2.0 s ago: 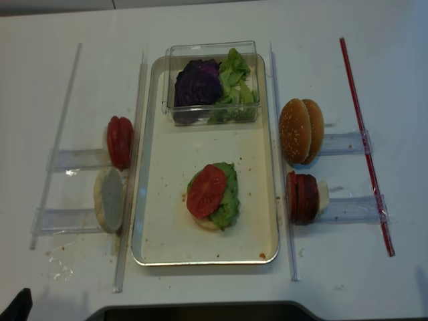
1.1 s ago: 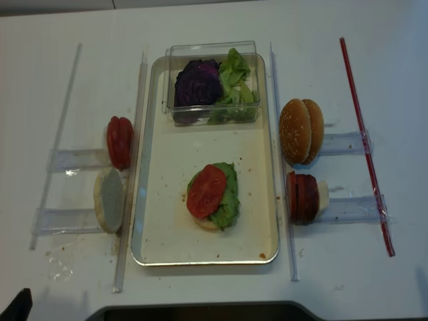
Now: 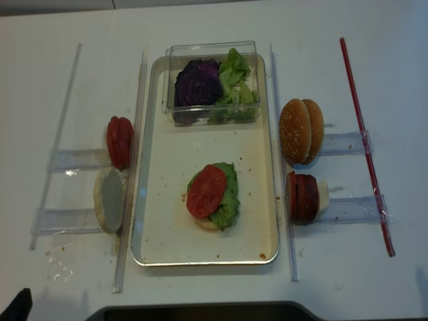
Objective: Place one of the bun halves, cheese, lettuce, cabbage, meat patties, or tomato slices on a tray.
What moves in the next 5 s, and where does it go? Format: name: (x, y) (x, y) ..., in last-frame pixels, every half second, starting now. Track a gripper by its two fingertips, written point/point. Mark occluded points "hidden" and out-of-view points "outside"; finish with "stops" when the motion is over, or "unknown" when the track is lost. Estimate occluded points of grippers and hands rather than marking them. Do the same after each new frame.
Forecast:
right gripper: outside outside outside outside (408, 151)/(427, 167) (389, 150)/(406, 161) (371, 148)/(386, 156) (353, 147)/(365, 150) (315, 151)/(336, 153) (291, 171)/(319, 169) (282, 183)/(308, 178)

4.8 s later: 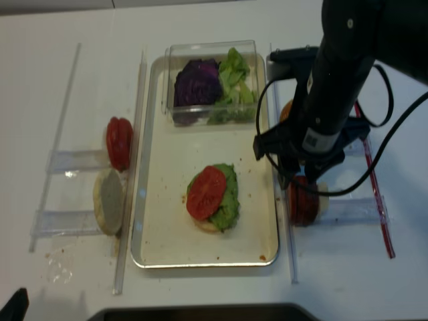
round pink meat slice: (292, 197) (292, 197) (292, 197) (292, 197) (292, 197) (293, 197) (293, 197) (291, 191) (289, 183) (285, 178) (281, 183)
right gripper: (284, 185)/(310, 180) (281, 180)/(305, 175) (278, 176)/(300, 171) (278, 177)/(300, 172) (282, 186)/(299, 180) (287, 187)/(297, 185) (290, 189)/(296, 188) (290, 182)/(295, 182) (290, 173)/(295, 173) (287, 168)/(291, 168) (283, 172)/(288, 173)

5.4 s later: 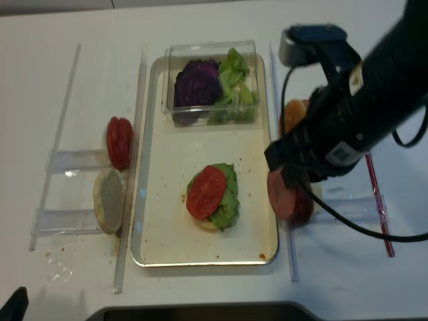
round pink meat slice: (282, 193) (277, 219) (257, 205) (237, 190) (224, 179) (211, 171) (210, 174) (210, 178) (211, 182) (211, 186) (212, 187)
right gripper: (284, 181)/(288, 183) (281, 210)/(284, 212) (263, 192)/(265, 196) (245, 175)/(247, 180) (233, 163)/(235, 168) (221, 155)/(223, 160) (219, 158)/(221, 164) (219, 162)/(221, 168) (219, 166)/(221, 171) (219, 170)/(221, 175) (217, 155)/(227, 163)

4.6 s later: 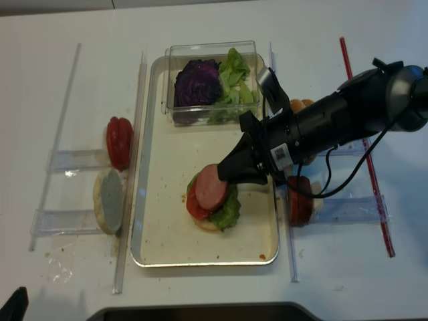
right gripper: (219, 171)/(221, 176) (216, 151)/(228, 160) (214, 132)/(236, 143) (211, 113)/(243, 127) (224, 101)/(260, 109) (239, 88)/(281, 90) (291, 85)/(326, 81) (330, 123)/(350, 121) (363, 123)/(381, 123) (414, 103)/(422, 109) outside

